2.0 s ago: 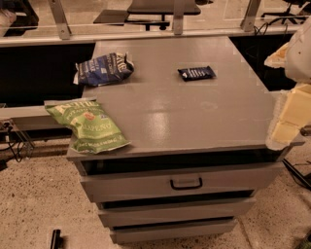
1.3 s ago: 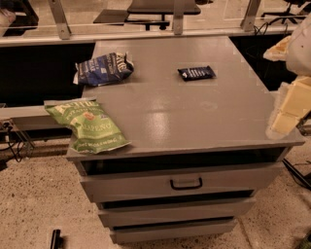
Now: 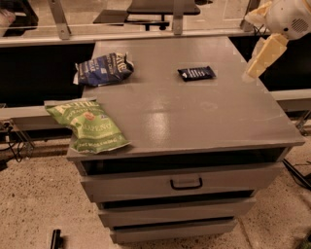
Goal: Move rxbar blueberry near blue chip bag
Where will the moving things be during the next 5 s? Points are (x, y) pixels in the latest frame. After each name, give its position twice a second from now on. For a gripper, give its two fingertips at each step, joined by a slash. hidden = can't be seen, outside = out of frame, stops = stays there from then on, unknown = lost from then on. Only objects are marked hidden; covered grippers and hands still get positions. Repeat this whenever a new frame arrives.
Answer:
dark blue rxbar blueberry bar: (197, 73) (197, 73) (197, 73) (197, 73) (197, 73) (197, 73) (197, 73) (196, 74) (192, 76) (191, 76) (190, 76)
robot gripper with yellow fingers: (247, 79)/(246, 18) (232, 74)/(236, 21) (222, 75)/(229, 27) (213, 78)/(222, 35) (204, 80)/(216, 43) (201, 83)/(214, 46) (199, 85)/(210, 50) (197, 86)/(204, 58) (196, 85)/(200, 67) (197, 84)/(198, 71) (197, 83)/(197, 73)

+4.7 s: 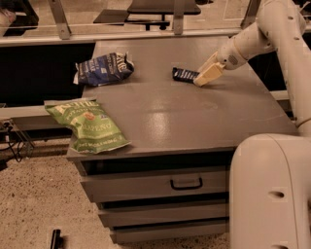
dark blue rxbar blueberry bar: (190, 76) (190, 76) (190, 76) (191, 74) (196, 66) (196, 58) (196, 50) (182, 48) (173, 47) (168, 50) (164, 57)
robot gripper with yellow fingers: (197, 83)/(197, 73) (197, 83)/(197, 73) (197, 83)/(197, 73) (199, 81)/(199, 70) (204, 73)/(205, 61) (204, 66)/(206, 53) (205, 59)/(207, 45) (189, 57)/(192, 44) (181, 56)/(183, 44) (175, 59)/(178, 47) (170, 65)/(174, 54)

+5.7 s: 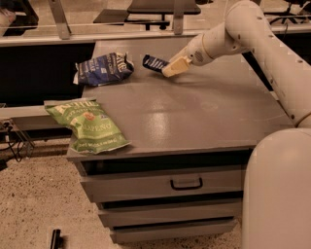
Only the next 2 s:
dark blue rxbar blueberry bar: (159, 65) (155, 70) (153, 71) (152, 73) (152, 73)
robot gripper with yellow fingers: (165, 73)/(168, 63) (161, 77)/(164, 66) (158, 76)/(162, 66) (156, 79)/(164, 60) (158, 83)/(172, 48)

